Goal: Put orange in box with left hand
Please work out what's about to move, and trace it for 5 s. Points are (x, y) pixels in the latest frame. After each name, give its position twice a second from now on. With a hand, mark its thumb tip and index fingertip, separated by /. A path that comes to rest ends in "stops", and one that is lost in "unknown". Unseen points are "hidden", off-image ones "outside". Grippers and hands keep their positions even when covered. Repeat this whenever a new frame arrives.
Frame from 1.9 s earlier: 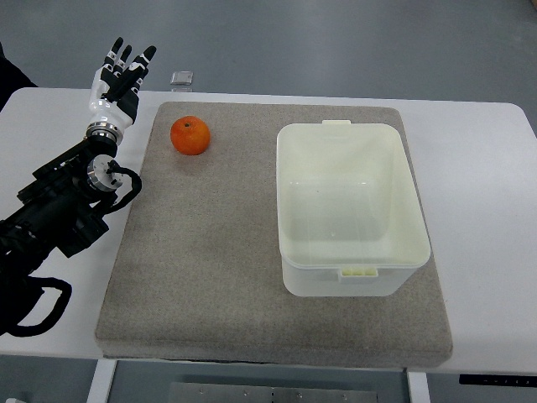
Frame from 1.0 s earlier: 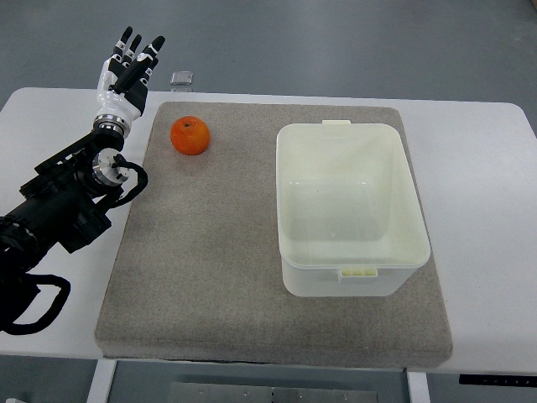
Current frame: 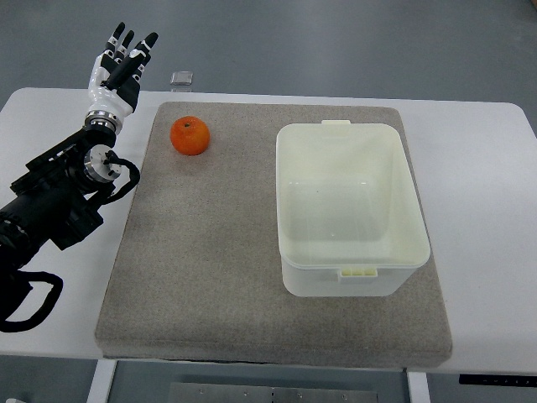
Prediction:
black and white robot hand: (155, 34)/(122, 23) (159, 73)/(148, 46) (162, 111)/(174, 69) (165, 149)/(199, 91) (154, 145)/(198, 96) (158, 151)/(203, 106) (167, 160)/(209, 117) (173, 164)/(211, 123) (176, 161)/(211, 124) (180, 165)/(208, 134) (180, 165)/(205, 137)

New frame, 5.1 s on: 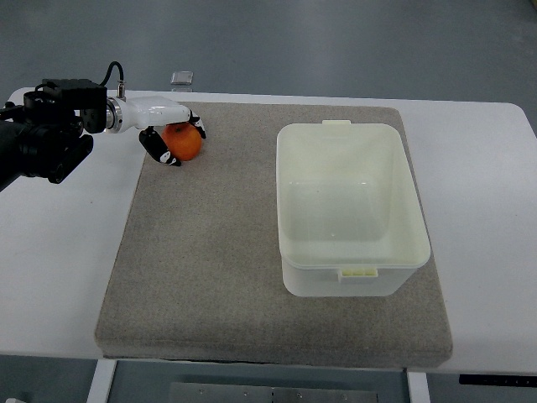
orange: (181, 141) (192, 123) (230, 102) (273, 92) (319, 123) (336, 173) (336, 184) (335, 190) (329, 185) stops
black and white robot hand: (180, 165)/(205, 138) (192, 149)/(217, 119) (230, 131)/(258, 96) (270, 124)/(305, 85) (309, 157)/(356, 123) (319, 202)/(370, 180) (319, 212)/(369, 191) (319, 219)/(378, 193) (306, 185)/(382, 135) (275, 93)/(321, 22) (245, 65)/(239, 5)

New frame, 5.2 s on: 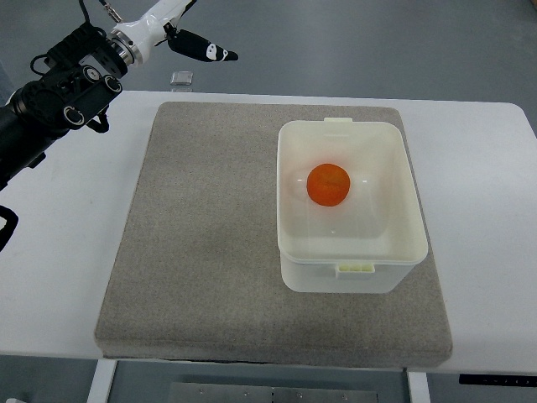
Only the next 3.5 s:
black and white robot hand: (237, 57)/(214, 0) (215, 31)/(180, 0) (204, 33)/(175, 1) (177, 26)/(148, 4) (174, 34)/(146, 17) (173, 40)/(146, 28) (165, 32)/(137, 21) (162, 26)/(132, 15)

